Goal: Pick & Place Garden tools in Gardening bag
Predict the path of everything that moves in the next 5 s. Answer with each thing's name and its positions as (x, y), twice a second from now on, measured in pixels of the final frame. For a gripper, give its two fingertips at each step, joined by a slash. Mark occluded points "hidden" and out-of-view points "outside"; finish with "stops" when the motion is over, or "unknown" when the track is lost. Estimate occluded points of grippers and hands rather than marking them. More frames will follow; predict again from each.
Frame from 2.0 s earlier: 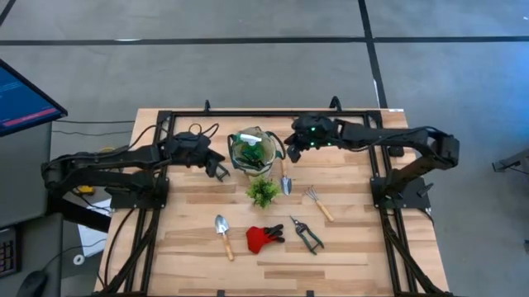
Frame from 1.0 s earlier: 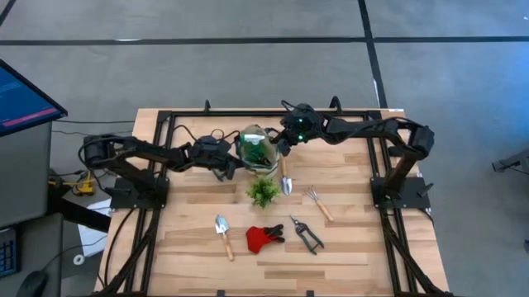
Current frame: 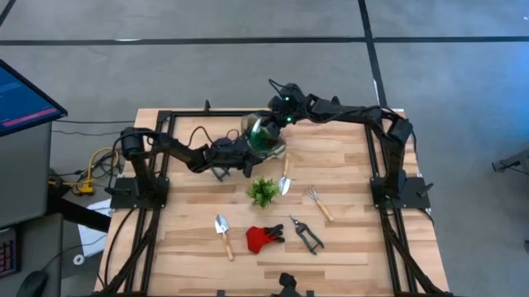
beige and green gardening bag: (263, 138) (262, 137) (262, 135) (262, 134) (260, 130) (258, 126) stops
robot's left gripper: (262, 161)/(262, 161) (251, 156)/(251, 156) (235, 142)/(235, 142) (233, 137)/(233, 137) (233, 139)/(233, 139) (233, 139)/(233, 139) (235, 144)/(235, 144) stops
robot's right gripper: (261, 124)/(261, 124) (272, 115)/(272, 115) (277, 149)/(277, 149) (274, 159)/(274, 159) (275, 156)/(275, 156) (278, 136)/(278, 136) (289, 133)/(289, 133) (294, 123)/(294, 123) stops

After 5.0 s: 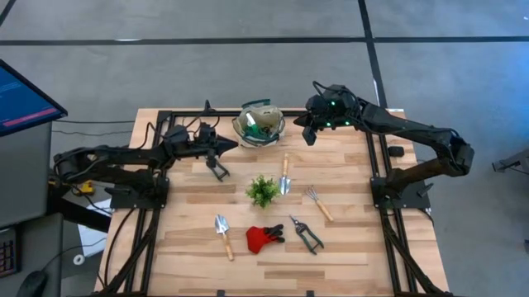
robot's left gripper: (238, 144)/(238, 144) (231, 142)/(231, 142) (226, 145)/(226, 145) (226, 147)/(226, 147) (227, 147)/(227, 147) (230, 172)/(230, 172) (228, 188)/(228, 188) (224, 199)/(224, 199) stops
robot's right gripper: (293, 122)/(293, 122) (293, 122)/(293, 122) (293, 122)/(293, 122) (288, 138)/(288, 138) (282, 169)/(282, 169) (274, 206)/(274, 206) (279, 225)/(279, 225) (280, 228)/(280, 228) (280, 226)/(280, 226) (273, 226)/(273, 226) (271, 231)/(271, 231)

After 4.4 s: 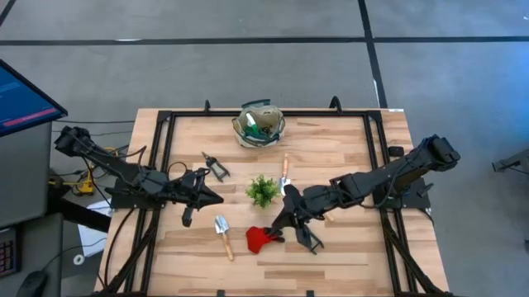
red and black glove: (264, 238) (264, 238) (264, 238) (264, 238) (264, 238) (264, 238) (264, 239) (264, 229) (262, 204) (261, 178) (257, 138)
robot's right gripper: (273, 227)/(273, 227) (272, 230)/(272, 230) (273, 227)/(273, 227) (273, 228)/(273, 226) (274, 232)/(274, 221) (271, 236)/(271, 226) (275, 240)/(275, 231) (275, 236)/(275, 235) (277, 217)/(277, 216) (276, 184)/(276, 184) (266, 137)/(266, 137)

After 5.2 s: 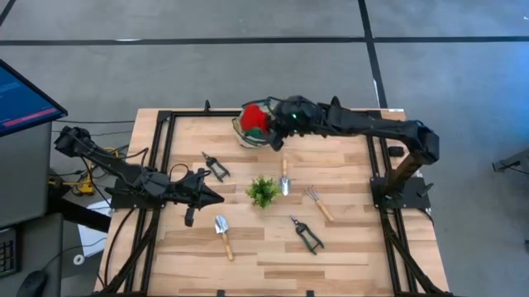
red and black glove: (257, 120) (259, 107) (259, 106) (261, 110) (265, 113) (265, 114) (265, 116) (265, 115) (265, 115) (266, 118) (268, 121)
robot's left gripper: (224, 199)/(224, 199) (227, 181)/(227, 181) (228, 173)/(228, 173) (228, 171)/(228, 171) (228, 171)/(228, 171) (228, 171)/(228, 171) (228, 170)/(228, 170) (229, 146)/(229, 146) (235, 133)/(235, 133) stops
robot's right gripper: (269, 125)/(269, 125) (269, 113)/(269, 113) (269, 112)/(269, 112) (268, 117)/(270, 115) (264, 124)/(271, 114) (260, 106)/(263, 101) (263, 99)/(263, 99) (266, 116)/(266, 116) (263, 117)/(263, 117) (253, 108)/(253, 108) (257, 110)/(257, 110)

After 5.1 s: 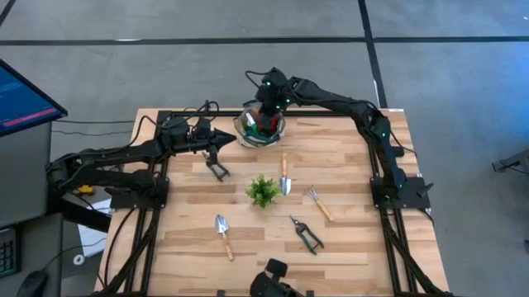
robot's left gripper: (236, 137)/(236, 137) (236, 137)/(236, 137) (236, 137)/(236, 137) (236, 137)/(236, 137) (236, 139)/(236, 139) (236, 141)/(237, 141) (238, 147)/(238, 147) (240, 156)/(240, 156) (242, 163)/(242, 163) (242, 173)/(242, 173) (242, 173)/(242, 173)
robot's right gripper: (260, 112)/(260, 112) (260, 117)/(260, 117) (255, 103)/(255, 103) (263, 106)/(263, 106) (279, 128)/(279, 128) (290, 142)/(290, 142) (292, 154)/(292, 154) (296, 167)/(296, 167) (300, 177)/(300, 177) (313, 194)/(313, 194) (318, 200)/(318, 200)

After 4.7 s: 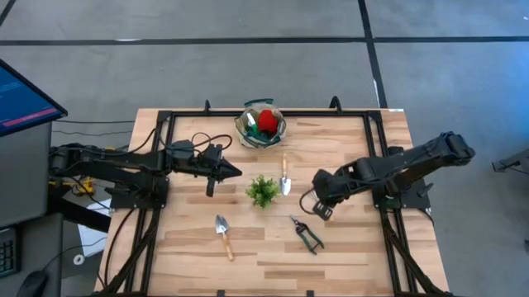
hand rake with wooden handle: (320, 204) (320, 204) (320, 204) (320, 204) (320, 204) (320, 204) (319, 204) (318, 201) (316, 196) (309, 178) (300, 143)
robot's right gripper: (320, 201)/(320, 201) (313, 197)/(313, 197) (322, 189)/(322, 189) (315, 184)/(315, 184) (312, 195)/(315, 192) (317, 200)/(321, 196) (317, 207)/(321, 204) (317, 207)/(320, 204) (317, 203)/(318, 201) (309, 185)/(310, 183) (294, 145)/(296, 143)

